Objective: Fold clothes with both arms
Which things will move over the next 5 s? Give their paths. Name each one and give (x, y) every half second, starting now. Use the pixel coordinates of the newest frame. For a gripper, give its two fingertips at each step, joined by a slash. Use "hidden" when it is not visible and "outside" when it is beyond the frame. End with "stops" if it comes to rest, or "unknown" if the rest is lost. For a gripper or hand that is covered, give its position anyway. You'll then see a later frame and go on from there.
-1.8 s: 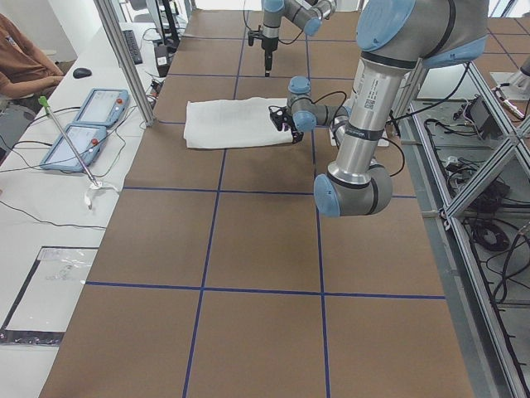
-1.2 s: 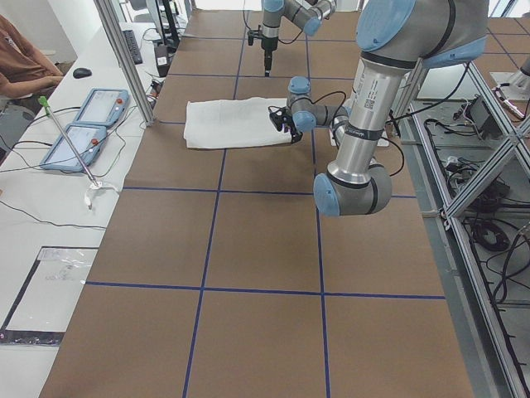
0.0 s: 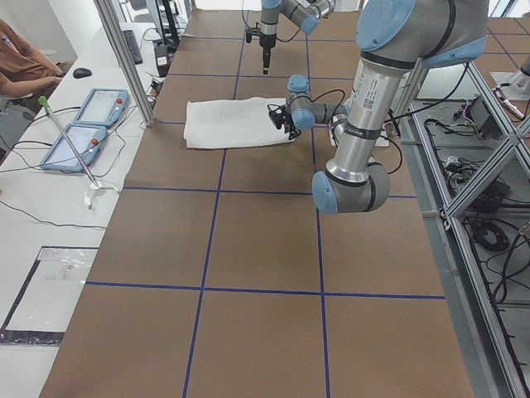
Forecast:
robot's left gripper: (291, 139)/(287, 133) (289, 133)/(289, 133) (290, 129)/(290, 128) stops
robot's right gripper: (266, 75)/(266, 66) (267, 75)/(267, 66) (273, 83)/(277, 74) (281, 97)/(289, 88) (281, 106)/(292, 98) (284, 110)/(294, 102) (285, 110)/(296, 102) stops

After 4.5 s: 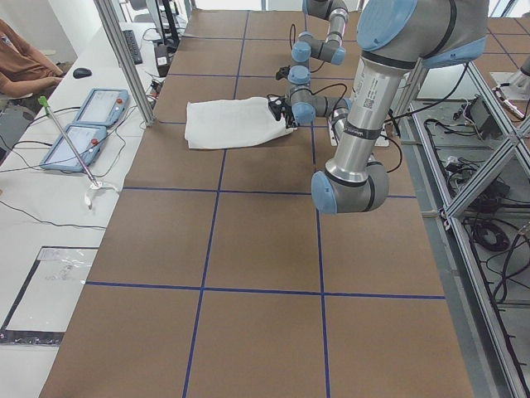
white cloth: (239, 122) (239, 122) (239, 122) (239, 122) (240, 122) (241, 122) (242, 122) (254, 122) (266, 122) (268, 122) (261, 123)
robot's left gripper: (288, 128)/(287, 127) (288, 128)/(287, 127) (288, 127)/(287, 127) (288, 128)/(287, 127) (288, 128)/(287, 127) (288, 127)/(287, 127) (292, 122)/(291, 121) (307, 111)/(307, 111) (321, 106)/(320, 106) (294, 111)/(293, 110) (269, 111)/(269, 110)
robot's right gripper: (288, 111)/(298, 103) (287, 112)/(298, 103) (288, 111)/(296, 105) (291, 111)/(294, 108) (292, 108)/(292, 108) (291, 107)/(291, 106) (292, 101)/(293, 101) (311, 89)/(311, 89) (317, 82)/(318, 82) (295, 84)/(295, 84) (270, 78)/(270, 78)

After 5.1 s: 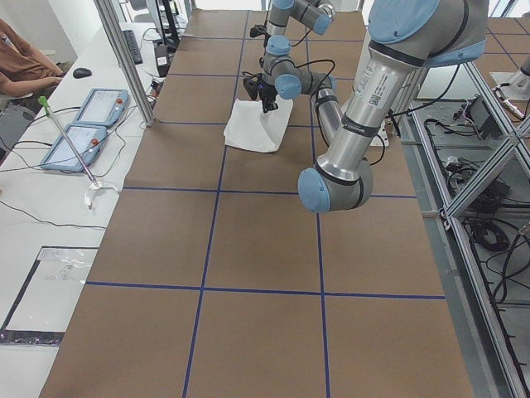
white cloth: (260, 123) (255, 125) (251, 127) (248, 129) (245, 128) stops
robot's left gripper: (266, 112)/(266, 111) (249, 115)/(248, 115) (234, 123)/(233, 122) (225, 128)/(224, 128) (218, 131)/(213, 124) (209, 139)/(200, 122) (197, 159)/(196, 139) (182, 206)/(192, 185) (190, 249)/(202, 226) (194, 262)/(206, 237) (210, 278)/(217, 252)
robot's right gripper: (267, 78)/(267, 78) (251, 85)/(251, 85) (237, 93)/(237, 93) (229, 101)/(229, 101) (224, 101)/(230, 98) (217, 95)/(229, 89) (212, 59)/(219, 53) (227, 17)/(227, 10) (243, 6)/outside (249, 6)/outside (249, 6)/outside

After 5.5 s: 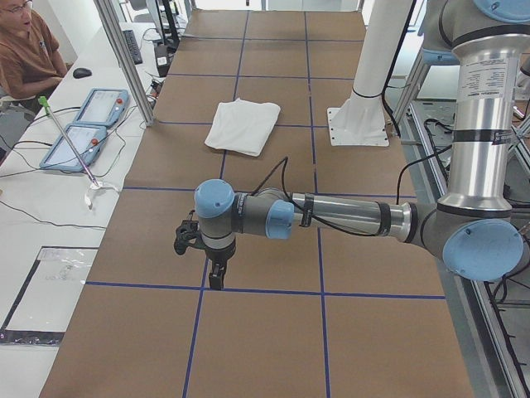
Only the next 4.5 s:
robot's left gripper: (219, 286)/(226, 258) (221, 275)/(228, 246) (219, 273)/(227, 244) (219, 274)/(227, 246) stops

